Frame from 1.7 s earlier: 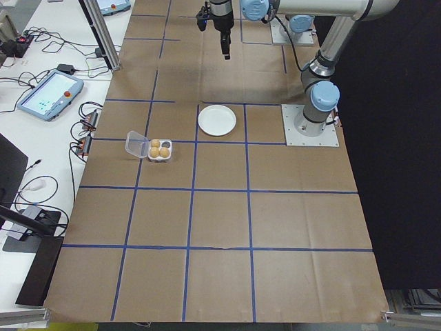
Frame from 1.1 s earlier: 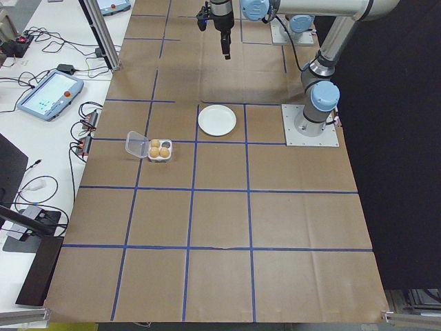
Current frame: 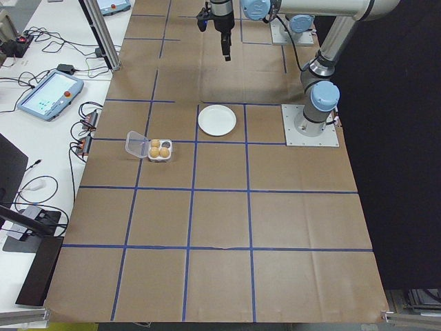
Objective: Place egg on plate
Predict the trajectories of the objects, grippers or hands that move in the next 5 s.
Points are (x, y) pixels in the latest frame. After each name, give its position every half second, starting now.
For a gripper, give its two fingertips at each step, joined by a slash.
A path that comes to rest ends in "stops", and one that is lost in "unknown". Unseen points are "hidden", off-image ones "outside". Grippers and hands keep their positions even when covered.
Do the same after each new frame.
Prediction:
robot's left gripper: (228, 61)/(229, 47) (219, 71)/(219, 57) (194, 107)/(195, 93) (170, 137)/(173, 122) (162, 152)/(165, 136) (163, 159)/(167, 143) (161, 160)/(164, 144) (162, 160)/(165, 147) (164, 158)/(166, 150) (165, 154)/(165, 154) (165, 151)/(165, 151)

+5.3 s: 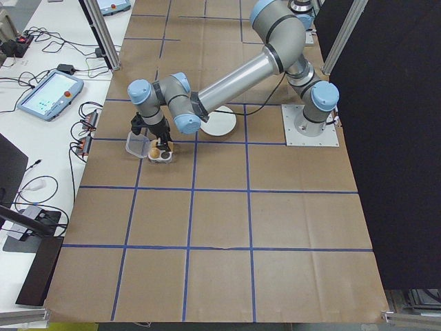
brown egg: (166, 145) (187, 132) (207, 119) (211, 117) (209, 120) (203, 118) (203, 118) (203, 118) hidden hidden hidden
robot's left gripper: (170, 145)/(170, 145) (198, 128)/(198, 128) (218, 119)/(218, 116) (219, 120)/(216, 105) (213, 121)/(211, 105) (190, 128)/(196, 113) (162, 136)/(178, 124) (150, 139)/(169, 132) (143, 143)/(163, 139) (142, 149)/(161, 147) (144, 152)/(163, 149)

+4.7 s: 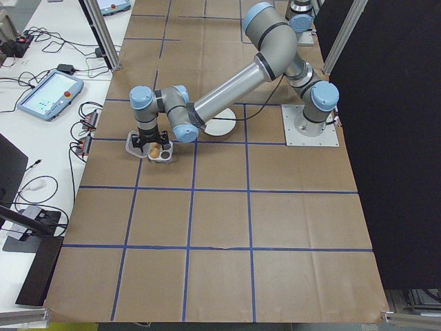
brown egg: (154, 152) (155, 152) (155, 152) (158, 149) (162, 145) (170, 140) (199, 127) (215, 122) (217, 126) (217, 129) (216, 130)
robot's left gripper: (143, 151)/(162, 148) (145, 153)/(163, 150) (150, 154)/(160, 153) (152, 154)/(156, 153) (152, 150)/(155, 150) (169, 139)/(171, 138) (204, 127)/(206, 126) (209, 123)/(223, 113) (205, 122)/(220, 112) (188, 125)/(201, 114) (170, 139)/(176, 123)

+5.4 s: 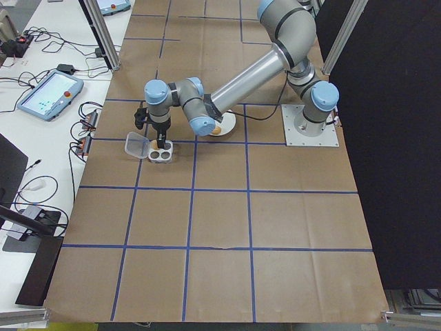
brown egg: (155, 144) (155, 144) (155, 144) (155, 144) hidden hidden hidden hidden hidden (161, 129) (177, 124)
robot's left gripper: (163, 147)/(164, 130) (155, 152)/(157, 135) (156, 154)/(157, 138) (156, 154)/(158, 138) (157, 151)/(158, 142) (157, 146)/(157, 145) (156, 142)/(156, 141) (155, 141)/(155, 140) (155, 140)/(156, 139) (161, 134)/(161, 133) (182, 123)/(182, 122)

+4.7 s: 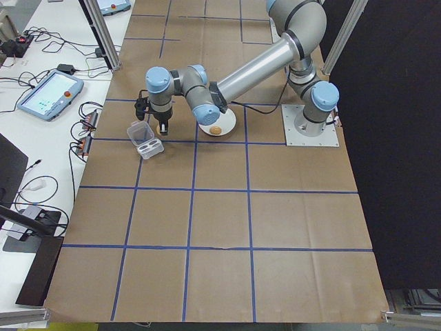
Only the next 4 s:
brown egg: (161, 129) (187, 120) (207, 114) (213, 113) (212, 117) (210, 120) stops
robot's left gripper: (166, 130)/(166, 129) (194, 119)/(193, 118) (209, 116)/(207, 108) (218, 118)/(215, 102) (219, 116)/(216, 100) (216, 101)/(214, 86) (216, 74)/(215, 60) (217, 64)/(217, 50) (214, 63)/(214, 50)

